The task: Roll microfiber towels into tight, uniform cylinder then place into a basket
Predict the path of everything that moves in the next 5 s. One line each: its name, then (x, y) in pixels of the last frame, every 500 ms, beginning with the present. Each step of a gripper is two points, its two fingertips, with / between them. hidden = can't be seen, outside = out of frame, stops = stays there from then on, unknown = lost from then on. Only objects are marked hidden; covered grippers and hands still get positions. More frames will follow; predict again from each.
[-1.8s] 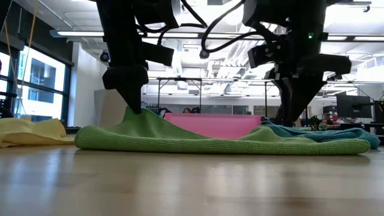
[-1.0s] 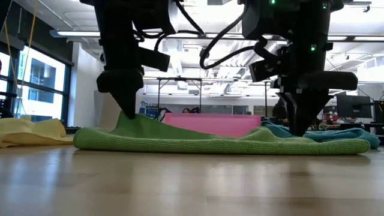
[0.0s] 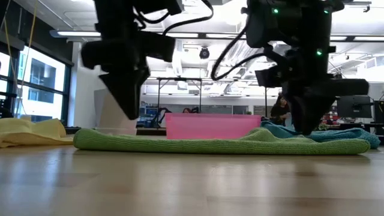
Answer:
green microfiber towel: (219, 144) (221, 144) (221, 144) (221, 144) (221, 145) (220, 145) (215, 145) (210, 146) (199, 148) (194, 152) (185, 155)
robot's left gripper: (136, 111)/(134, 112) (134, 130)/(133, 132) (122, 141)/(122, 143) (112, 144)/(111, 146) (127, 116)/(127, 115) (141, 117)/(143, 118) (115, 130)/(117, 134) (105, 132)/(106, 135) (88, 137)/(90, 139) (99, 128)/(100, 127) (129, 128)/(128, 130)
robot's right gripper: (304, 135)/(298, 132) (312, 133)/(309, 132) (292, 127)/(290, 127) (313, 152)/(310, 150) (309, 148)/(307, 146) (307, 145)/(304, 143) (308, 145)/(305, 143) (311, 145)/(309, 144) (280, 129)/(279, 126) (297, 129)/(297, 130) (297, 136)/(298, 136)

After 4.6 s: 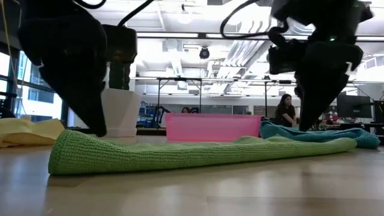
green microfiber towel: (193, 152) (184, 156) (174, 160) (168, 162) (168, 163) (168, 164) (189, 168) (203, 169) (204, 169) (206, 168) (250, 163)
robot's left gripper: (106, 126)/(106, 125) (129, 132)/(127, 135) (114, 143)/(113, 144) (113, 139)/(113, 135) (165, 116)/(165, 113) (170, 147)/(172, 148) (167, 145)/(171, 142) (185, 130)/(187, 127) (189, 124)/(190, 123) (181, 130)/(184, 125) (191, 135)/(196, 127)
robot's right gripper: (300, 129)/(299, 130) (303, 142)/(305, 142) (296, 145)/(297, 144) (260, 132)/(261, 130) (263, 129)/(264, 130) (272, 135)/(274, 135) (245, 140)/(246, 139) (231, 98)/(231, 100) (260, 103)/(258, 106) (256, 148)/(256, 148) (241, 142)/(241, 140)

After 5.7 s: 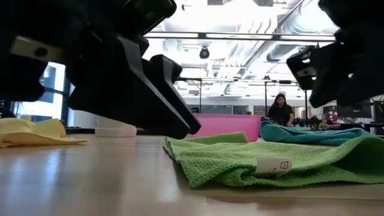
green microfiber towel: (270, 161) (270, 161) (270, 161) (270, 161) (271, 161) (272, 161) (273, 161) (276, 158) (274, 149) (275, 160) (276, 168)
robot's left gripper: (201, 117)/(191, 119) (214, 86)/(183, 101) (213, 109)/(187, 134) (213, 111)/(186, 137) (225, 132)/(200, 165) (224, 135)/(199, 168) (222, 137)/(200, 167) (191, 157)/(187, 162) (203, 131)/(202, 131) (188, 145)/(180, 148) (197, 142)/(177, 150)
robot's right gripper: (338, 101)/(314, 103) outside/(332, 105) outside/(335, 137) (365, 147)/(319, 129) (362, 146)/(317, 127) (365, 146)/(318, 126) (382, 174)/(325, 147) (355, 162)/(353, 161) (380, 158)/(378, 158) outside/(359, 151) outside/(383, 126)

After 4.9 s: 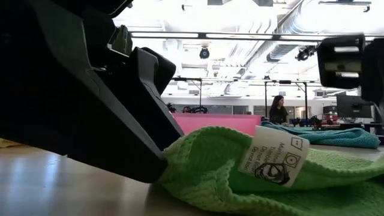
green microfiber towel: (276, 168) (276, 168) (274, 171) (271, 172) (270, 173) (266, 166) (261, 156) (257, 147) (259, 146) (259, 149) (259, 151)
robot's left gripper: (197, 142)/(177, 150) (196, 144)/(176, 153) (190, 149)/(166, 158) (176, 151)/(153, 163) (180, 130)/(176, 132) (193, 105)/(178, 105) (207, 42)/(190, 22) (226, 29)/(216, 11) (277, 11)/(276, 0) (270, 78)/(275, 74) (258, 115)/(263, 112)
robot's right gripper: outside outside outside outside outside (364, 166)/(363, 166) (301, 136)/(301, 136) (294, 112)/(294, 112) (303, 138)/(303, 138) (296, 141)/(296, 141) (295, 138)/(295, 138)

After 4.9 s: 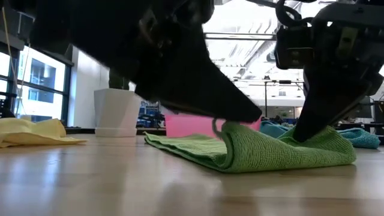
green microfiber towel: (259, 150) (259, 152) (259, 152) (258, 153) (256, 155) (253, 155) (250, 156) (248, 158) (251, 156) (253, 154) (255, 155)
robot's left gripper: (259, 107)/(263, 104) (253, 147)/(258, 147) (250, 152)/(255, 153) (250, 153)/(255, 153) (250, 154)/(254, 154) (249, 155)/(254, 155) (249, 156)/(254, 156) (250, 158)/(254, 157) (282, 127)/(293, 124) (241, 156)/(245, 167) (206, 156)/(204, 167)
robot's right gripper: (295, 139)/(295, 139) (296, 139)/(296, 139) (336, 67)/(321, 75) (323, 138)/(303, 132) (355, 166)/(326, 159) (341, 125)/(305, 120) (333, 169)/(302, 155) (341, 174)/(314, 163) (336, 172)/(335, 172) (327, 164)/(327, 164) (327, 163)/(327, 163)

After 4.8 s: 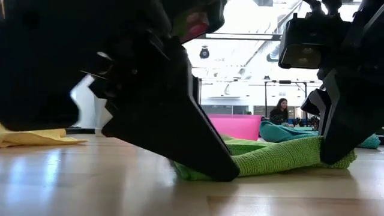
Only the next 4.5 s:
green microfiber towel: (254, 155) (255, 155) (261, 156) (255, 152) (246, 148) (240, 145) (222, 146) (217, 148) (223, 140) (225, 143)
robot's left gripper: (221, 163)/(223, 176) (203, 158)/(203, 169) (197, 169)/(198, 169) (197, 140)/(197, 139) (176, 144)/(176, 143) (187, 124)/(188, 122) (174, 137)/(175, 136) (171, 146)/(173, 145) (200, 120)/(201, 119) (199, 127)/(200, 125)
robot's right gripper: (328, 164)/(327, 164) (327, 162)/(326, 162) (349, 164)/(349, 164) (351, 152)/(351, 152) (304, 148)/(303, 148) (312, 143)/(312, 143) (272, 147)/(272, 147) (263, 150)/(263, 150) (297, 123)/(296, 127) (287, 140)/(287, 143)

